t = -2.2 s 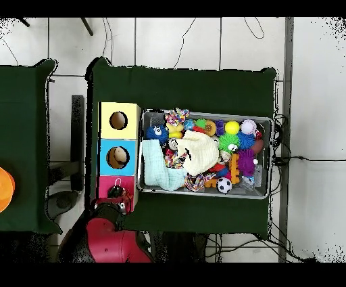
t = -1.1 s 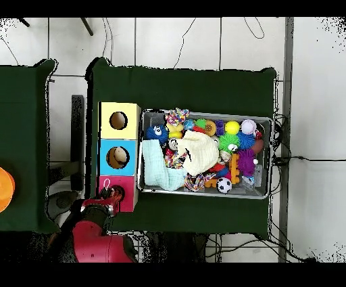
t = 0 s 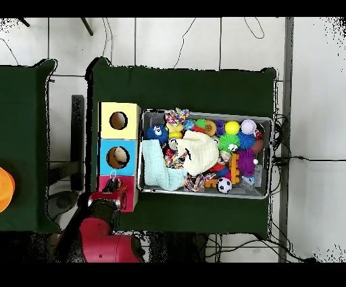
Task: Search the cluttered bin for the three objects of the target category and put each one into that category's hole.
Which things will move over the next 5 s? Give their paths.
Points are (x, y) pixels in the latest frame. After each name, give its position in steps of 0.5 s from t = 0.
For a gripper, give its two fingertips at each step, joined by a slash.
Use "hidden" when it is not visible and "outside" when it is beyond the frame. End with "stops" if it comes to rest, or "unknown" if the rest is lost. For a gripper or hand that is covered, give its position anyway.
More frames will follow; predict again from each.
small dark orange toy with white loop: (116, 185) (120, 182) (122, 182) (121, 184) (117, 188) (110, 190) (111, 190) (114, 190) (115, 192) stops
gripper: (116, 179)/(116, 179) (121, 176)/(121, 176) (123, 176)/(123, 176) (122, 180)/(122, 180) (116, 182)/(116, 182) (109, 183)/(109, 183) (111, 183)/(111, 183) (116, 184)/(116, 184) (116, 188)/(116, 188) (114, 190)/(114, 190) (112, 189)/(114, 189)

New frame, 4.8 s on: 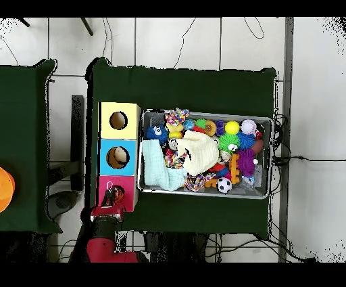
gripper: (113, 189)/(113, 189) (108, 190)/(119, 189) (107, 189)/(118, 188) (117, 192)/(129, 192) (137, 189)/(149, 189) (144, 182)/(157, 181) (148, 172)/(160, 170) (153, 164)/(164, 162) (159, 155)/(170, 152) (164, 148)/(175, 145) (172, 146)/(182, 142)

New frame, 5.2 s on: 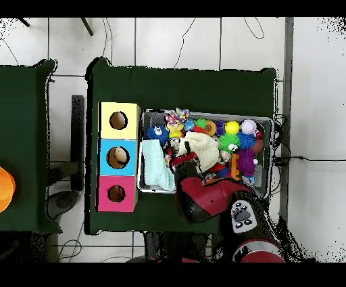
cream cloth: (199, 153) (200, 153) (200, 154) (204, 153) (206, 153) (208, 153) (207, 153) hidden hidden hidden (206, 154)
red soda can: (174, 146) (174, 146) (168, 143) stops
orange bowl: (1, 190) (5, 183) (5, 183) (6, 181) (7, 179) stops
gripper: (176, 146)/(185, 142) (181, 147)/(189, 140) (185, 151)/(189, 142) (192, 144)/(195, 135) (206, 143)/(209, 133) (217, 142)/(221, 133) (221, 143)/(224, 134) (206, 144)/(211, 135) (199, 144)/(205, 135) (204, 141)/(211, 132) (211, 137)/(220, 130)

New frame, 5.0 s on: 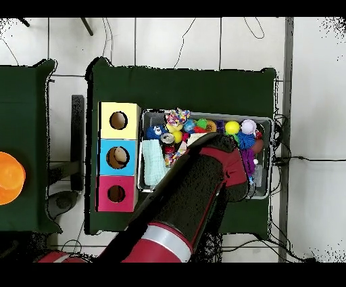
gripper: (211, 137)/(220, 130) (209, 141)/(217, 134) (208, 144)/(216, 137) (210, 141)/(219, 135) (213, 140)/(217, 138) (215, 141)/(215, 141) (210, 142)/(212, 141) (207, 144)/(215, 138) (207, 145)/(215, 139) (207, 146)/(216, 140) (208, 144)/(212, 142)

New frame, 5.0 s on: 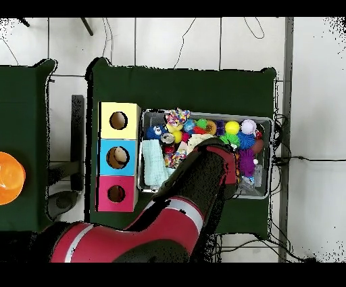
cream cloth: (206, 154) (205, 154) (199, 154) (192, 154) (192, 155) (193, 156) (198, 158) (208, 160) (221, 161) (227, 162) (227, 162)
red and green toy strawberry: (201, 126) (200, 126) (196, 126) (192, 128) (194, 129) (195, 131) stops
gripper: (208, 144)/(212, 142) (209, 142)/(209, 142) (199, 142)/(199, 142) (186, 144)/(186, 144) (184, 147)/(184, 147) (186, 152)/(186, 152) (198, 158)/(198, 158) (214, 161)/(214, 161) (232, 165)/(232, 165) (238, 167)/(238, 167) (238, 167)/(238, 167)

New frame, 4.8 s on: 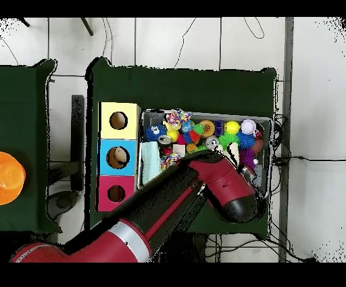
gripper: (238, 167)/(238, 167) (238, 168)/(239, 167) (234, 171)/(243, 164) (233, 169)/(242, 162) (230, 160)/(240, 154) (227, 153)/(238, 147) (215, 144)/(226, 140) (202, 137)/(213, 133) (197, 131)/(208, 128) (201, 125)/(213, 122) (194, 118)/(206, 114)

